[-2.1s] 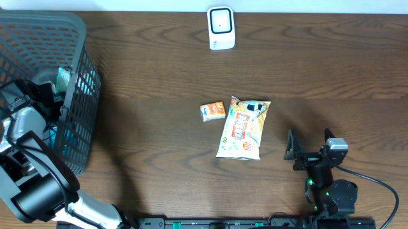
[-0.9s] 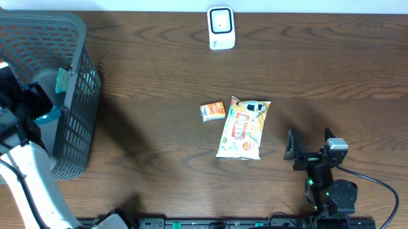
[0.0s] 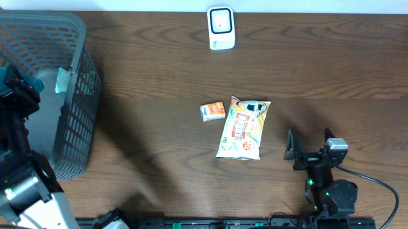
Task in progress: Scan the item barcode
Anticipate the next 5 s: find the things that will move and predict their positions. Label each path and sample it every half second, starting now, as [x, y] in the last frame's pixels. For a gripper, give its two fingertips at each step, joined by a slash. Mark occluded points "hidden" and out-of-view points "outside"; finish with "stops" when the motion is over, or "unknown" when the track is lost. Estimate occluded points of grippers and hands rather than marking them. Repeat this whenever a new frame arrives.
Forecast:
teal Listerine mouthwash bottle: [15, 78] [37, 67] [104, 70] [145, 75] [171, 87] [187, 90] [190, 90] [193, 90] hidden [196, 91] hidden
robot's left gripper: outside/[9, 67] [13, 59]/[46, 54] [88, 53]/[116, 60] [135, 59]/[156, 66] [160, 73]/[181, 79] [175, 79]/[195, 83] [178, 82]/[198, 83] [178, 82]/[199, 83] [182, 87]/[205, 88] [182, 88]/[206, 89] [138, 67]/[174, 66]

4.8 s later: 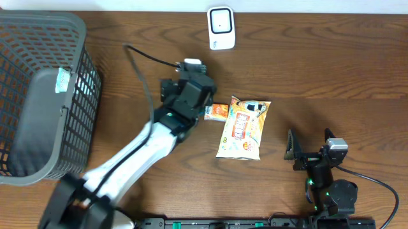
light teal wipes packet: [63, 80] [63, 80] [63, 80] [63, 80] hidden hidden hidden hidden hidden [21, 63] [84, 83]
robot's left gripper: [171, 79]/[202, 81] [60, 44]/[100, 30] [19, 70]/[39, 40] [48, 84]/[62, 58] [63, 99]/[76, 75] [55, 101]/[70, 78] [54, 100]/[70, 77] [69, 84]/[70, 83] [43, 95]/[44, 94] outside [87, 61]/[89, 61]

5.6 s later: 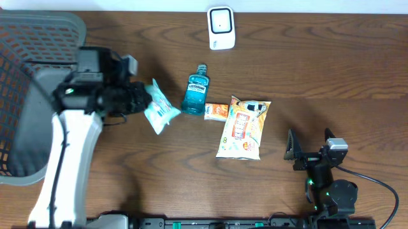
light teal wipes packet: [160, 107] [180, 124] [195, 129] [199, 129] [197, 131] stops
robot's left gripper: [147, 99]/[149, 98] [171, 118]/[173, 117] [190, 115]/[192, 115] [190, 122]/[192, 122] [184, 116]/[200, 117] [165, 69]/[200, 74] [85, 18]/[137, 17] [58, 17]/[112, 16] [33, 27]/[91, 22] outside/[51, 57] outside/[6, 107]

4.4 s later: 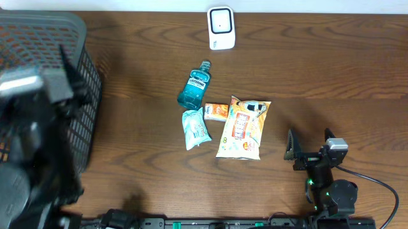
robot's left gripper: outside/[58, 50] outside/[17, 94] outside outside outside outside outside outside [7, 163]/[78, 154] [68, 111]/[118, 114] [71, 126]/[121, 129]
robot's right gripper: [291, 130]/[324, 129] [291, 130]/[324, 129] [291, 130]/[324, 129] [291, 130]/[324, 129] [291, 130]/[324, 129] [291, 130]/[324, 129] [281, 134]/[303, 131] [276, 137]/[295, 133] [273, 139]/[292, 134] [272, 140]/[291, 134] [268, 142]/[288, 136]

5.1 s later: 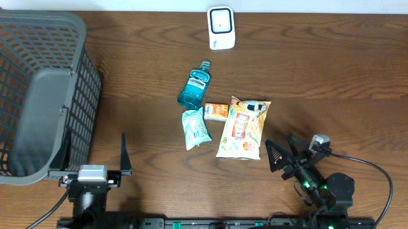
robot's left gripper: [72, 130]/[122, 133] [93, 126]/[134, 130] [103, 132]/[140, 138] [110, 145]/[144, 151] [114, 163]/[146, 170] stops
robot's right gripper: [268, 142]/[287, 137] [266, 141]/[285, 141] [263, 137]/[283, 140] [253, 129]/[271, 131] [255, 135]/[255, 135] [255, 134]/[255, 134] [253, 133]/[253, 133] [254, 122]/[252, 131] [238, 117]/[231, 107] [246, 74]/[237, 60] [233, 76]/[260, 85]

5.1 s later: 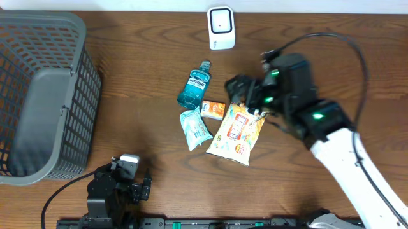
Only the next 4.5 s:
yellow and white printed bag: [239, 131] [239, 131] [239, 131] [239, 131] [238, 128] [237, 126] [227, 115] [212, 98] [197, 94] [183, 98]
robot's right gripper: [223, 87]/[253, 92] [208, 116]/[237, 119] [222, 125]/[247, 135] [224, 124]/[248, 136] [226, 132]/[242, 140] [232, 133]/[232, 133] [223, 121]/[223, 122] [207, 111]/[208, 111] [189, 101]/[189, 101] [186, 113]/[186, 112]

